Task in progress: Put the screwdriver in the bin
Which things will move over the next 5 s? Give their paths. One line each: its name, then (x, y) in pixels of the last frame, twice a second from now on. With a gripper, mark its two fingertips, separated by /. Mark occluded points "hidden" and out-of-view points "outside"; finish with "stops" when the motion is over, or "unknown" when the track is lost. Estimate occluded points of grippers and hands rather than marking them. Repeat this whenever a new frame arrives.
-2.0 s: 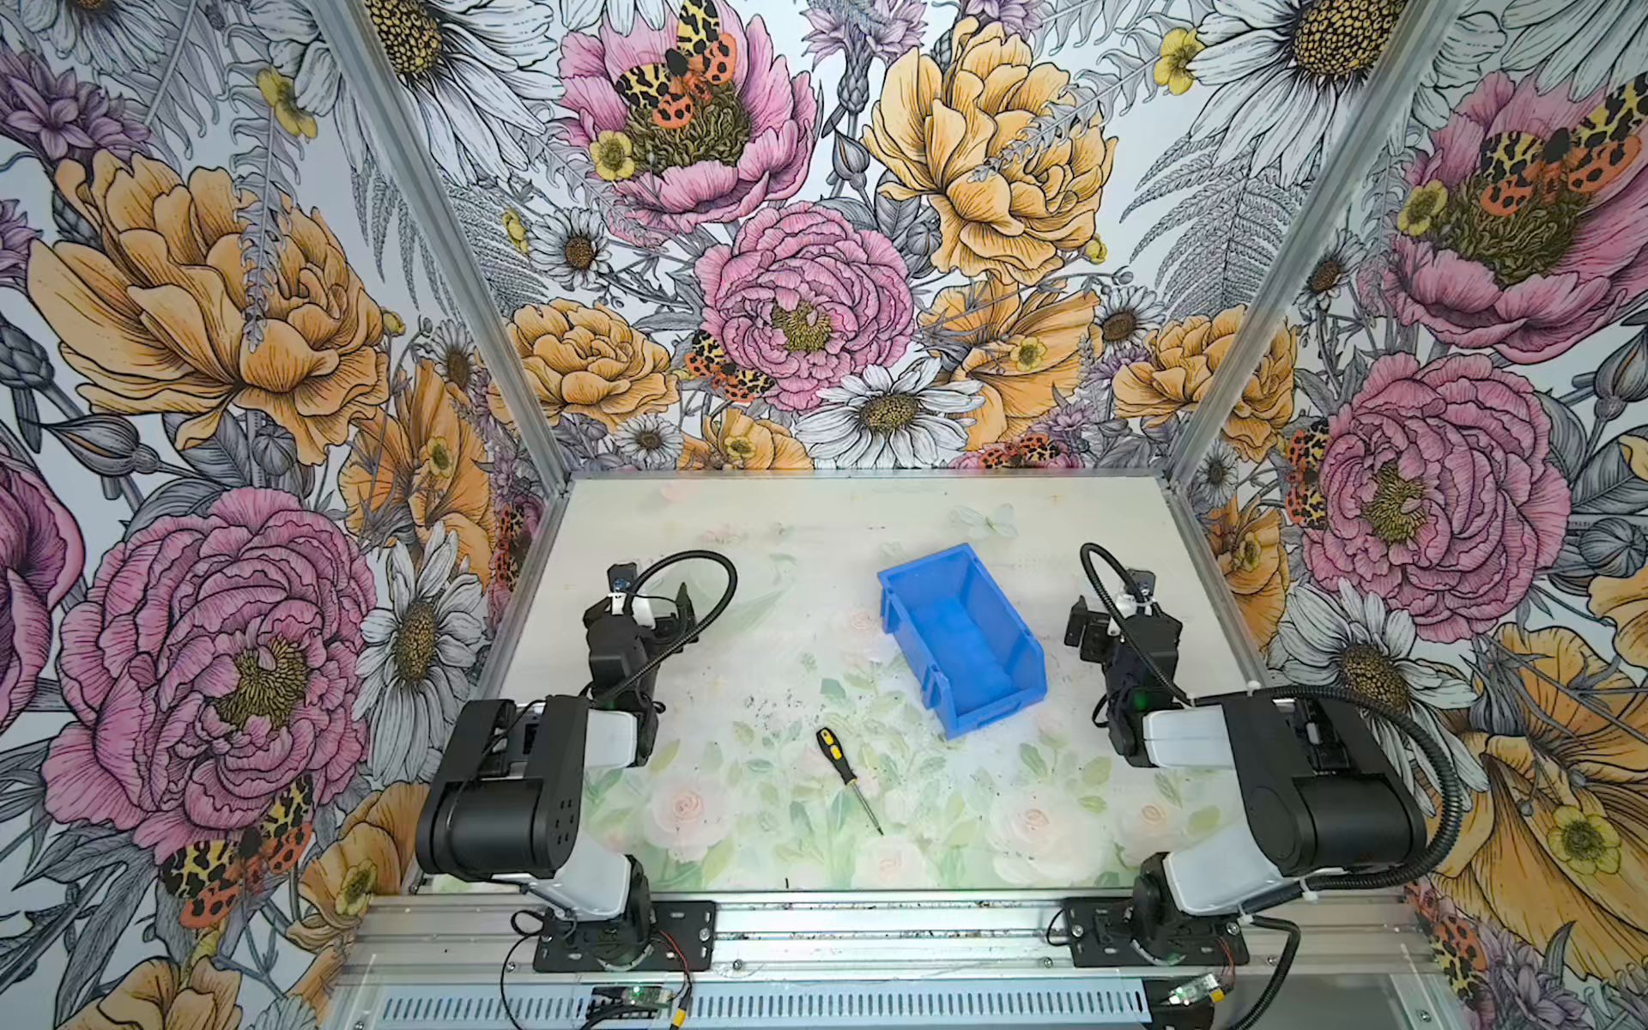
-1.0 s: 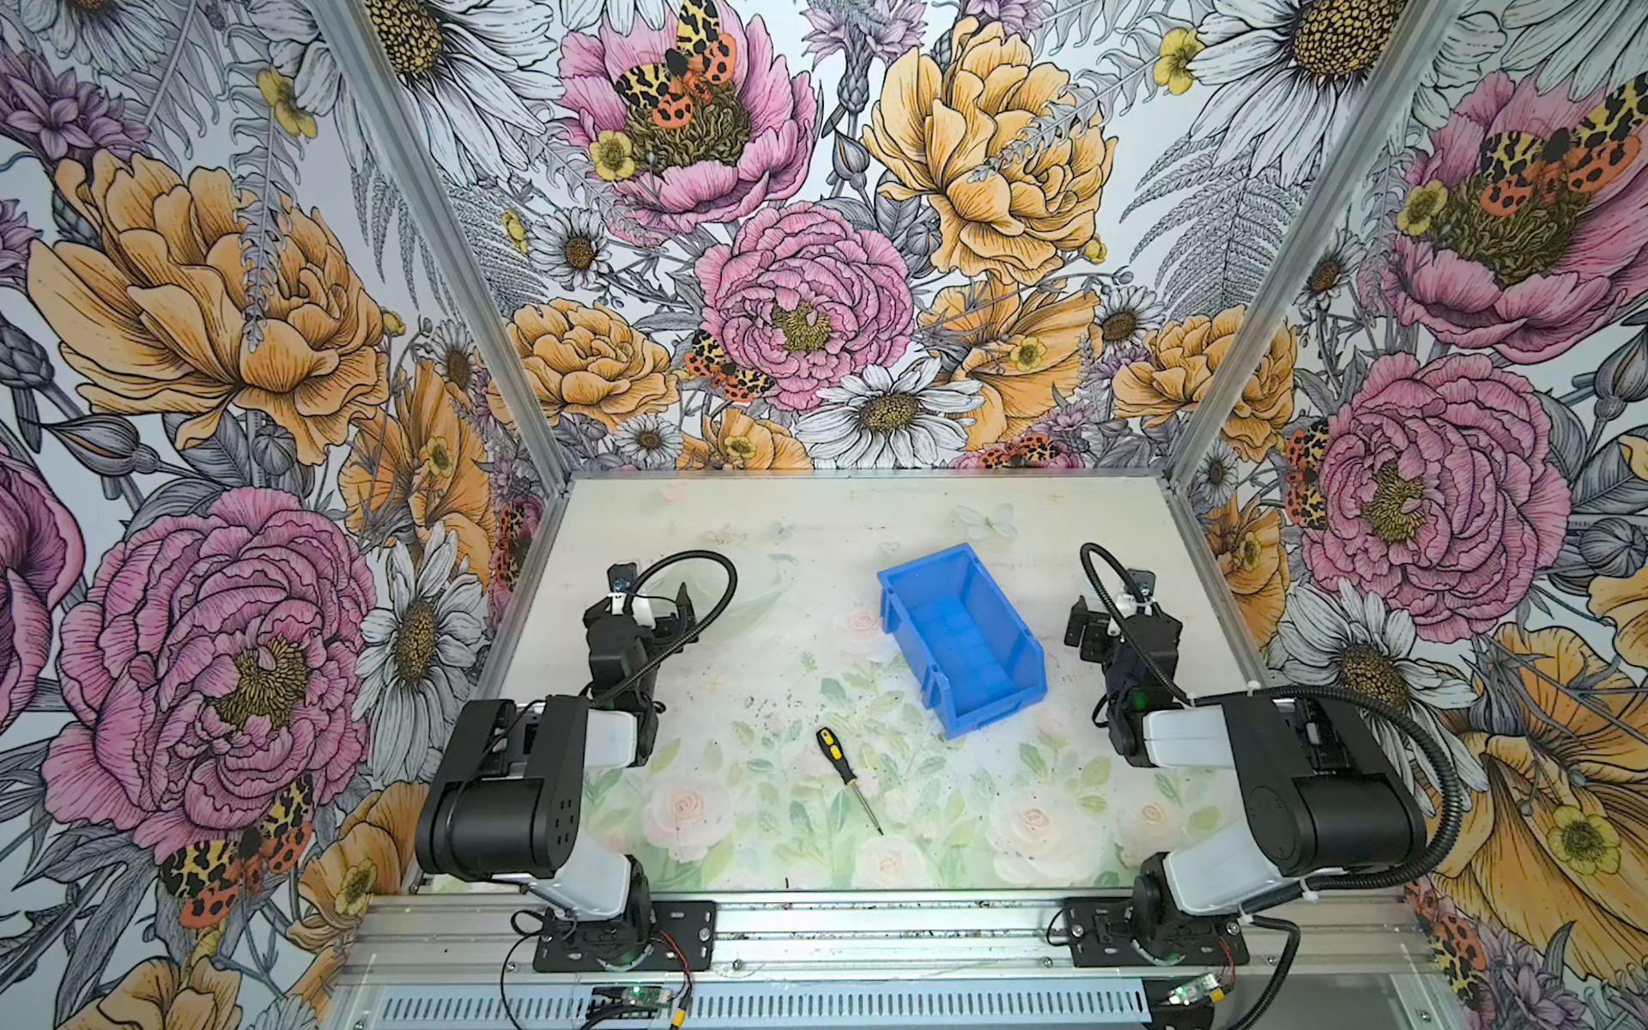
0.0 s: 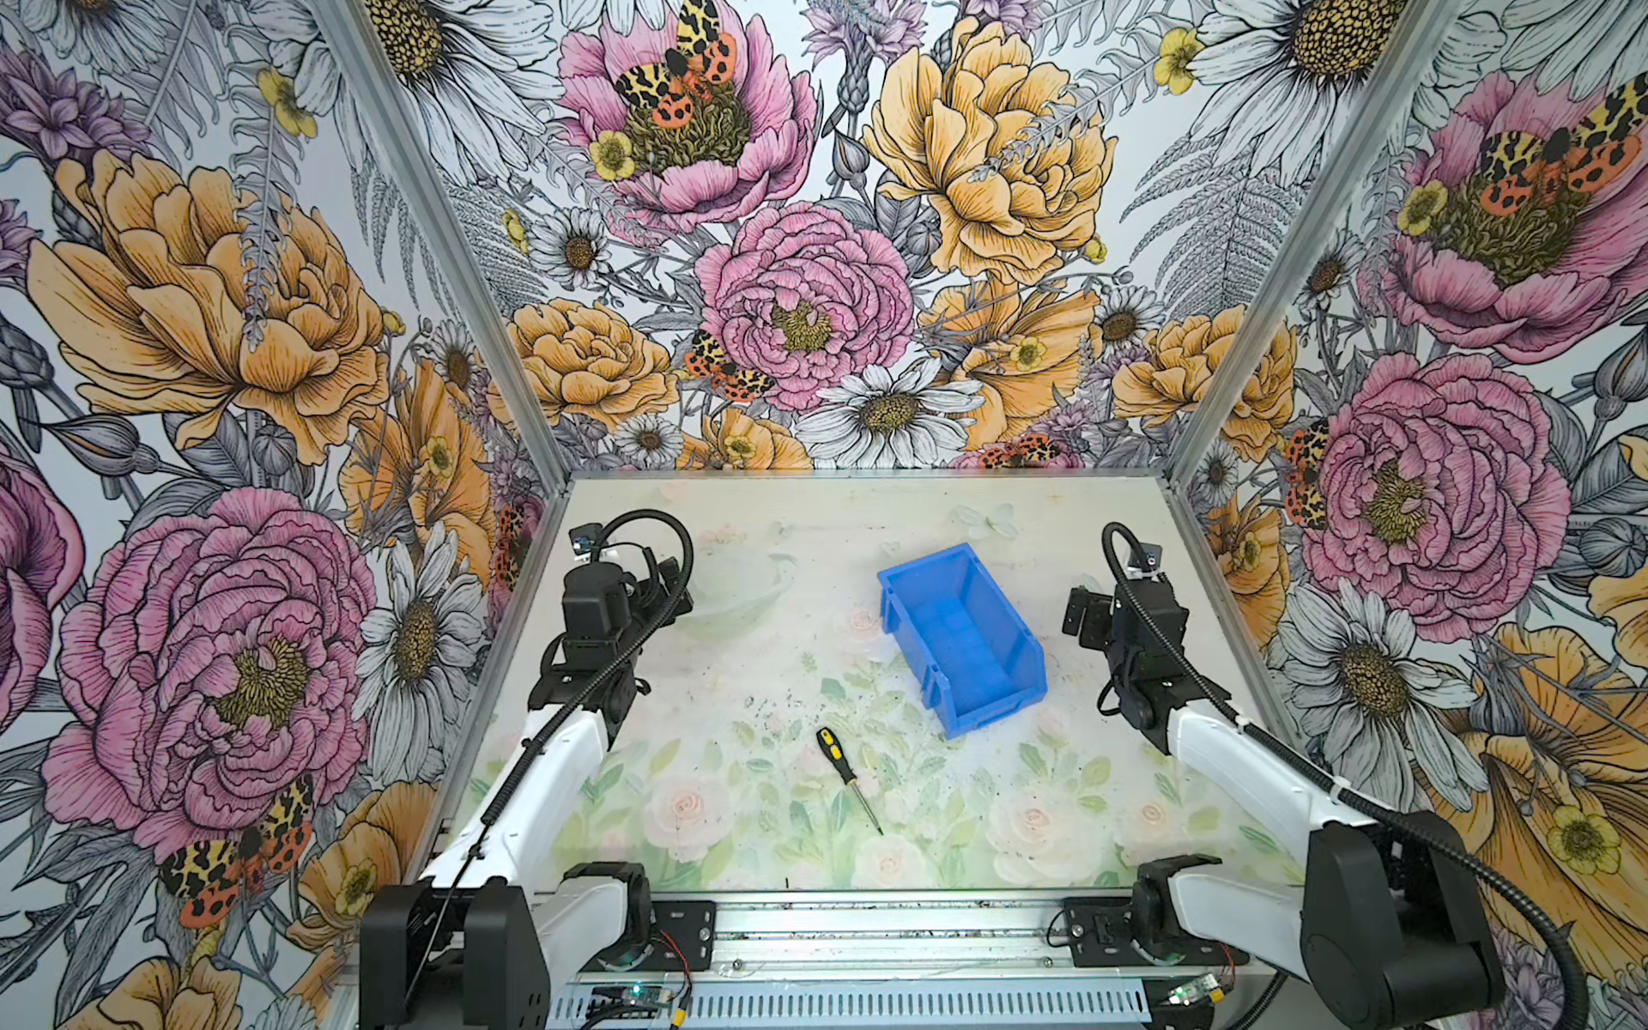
black and yellow screwdriver: (847, 775) (847, 775) (847, 775) (847, 775) (847, 775) (847, 775) (847, 775) (845, 781) (855, 744) (887, 652) (919, 628)
left gripper: (621, 566)/(675, 564) (672, 594)/(724, 603) (724, 617)/(769, 636) (760, 642)/(799, 666) (792, 676)/(828, 701) (813, 724)/(851, 741) (822, 746)/(857, 756) (828, 751)/(852, 755) (841, 713)/(861, 715) (876, 621)/(897, 623) (909, 600)/(930, 603)
right gripper: (1074, 592)/(1123, 592) (1064, 616)/(1105, 605) (1048, 646)/(1078, 626) (1029, 664)/(1052, 642) (1002, 688)/(1016, 665) (990, 682)/(1005, 661) (991, 682)/(1000, 659) (995, 651)/(995, 628) (995, 648)/(989, 623) (992, 664)/(976, 636) (1004, 682)/(986, 651)

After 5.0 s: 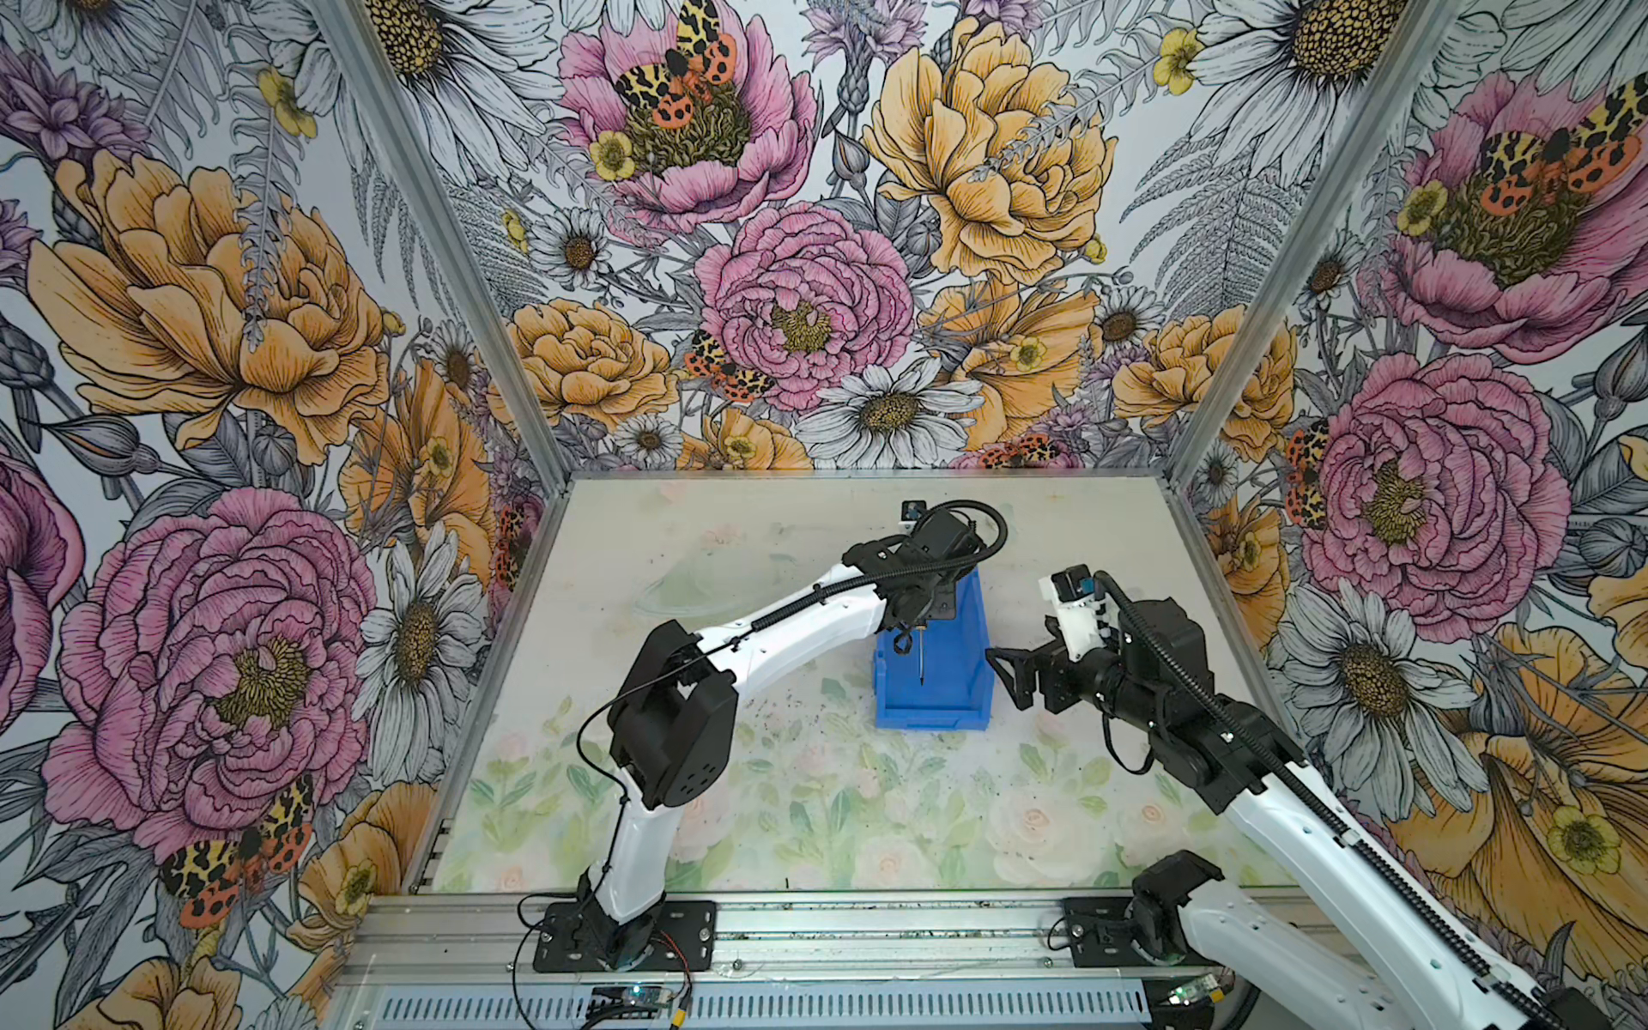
left gripper: (909, 600)/(930, 603) (909, 618)/(930, 621) (912, 626)/(932, 628) (909, 633)/(930, 636) (906, 633)/(940, 639) (906, 631)/(945, 639) (910, 616)/(955, 627) (880, 610)/(930, 622) (759, 619)/(810, 626) (664, 626)/(717, 628) (631, 615)/(682, 615)
right gripper: (1004, 682)/(986, 651) (1012, 700)/(989, 667) (1015, 695)/(994, 662) (1017, 693)/(997, 659) (1022, 690)/(1002, 657) (1027, 690)/(1004, 657) (1028, 689)/(1006, 655) (1035, 679)/(1023, 643) (1054, 650)/(1073, 621) (1055, 631)/(1096, 625) (1069, 618)/(1118, 618)

